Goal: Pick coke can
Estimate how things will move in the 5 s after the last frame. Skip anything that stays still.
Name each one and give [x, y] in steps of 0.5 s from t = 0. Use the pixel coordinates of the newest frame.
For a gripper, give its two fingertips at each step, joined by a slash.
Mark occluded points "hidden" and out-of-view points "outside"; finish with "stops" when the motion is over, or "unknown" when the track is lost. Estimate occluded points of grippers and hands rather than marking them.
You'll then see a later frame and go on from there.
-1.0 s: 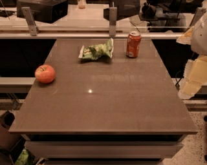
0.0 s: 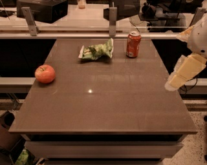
robot gripper: [168, 88]/[170, 77] [159, 83]/[162, 74] [151, 78]/[156, 70] [143, 71]/[148, 64] [137, 63]/[142, 58] [135, 62]/[141, 56] [133, 59]/[139, 53] [131, 55]/[136, 51] [129, 54]/[134, 50] [127, 54]/[133, 50] [126, 52]/[132, 48]

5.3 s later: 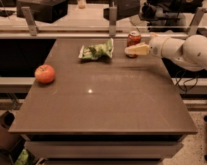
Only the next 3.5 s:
red coke can: [133, 44] [133, 44] [133, 44] [132, 45] [132, 45] [130, 45] [130, 43] [131, 39]
robot gripper: [126, 51]/[131, 46] [124, 51]/[130, 46] [123, 51]/[128, 46] [123, 49]/[129, 44] [124, 46]/[129, 42] [124, 45]/[128, 40] [123, 44]/[128, 39] [124, 40]/[129, 34]

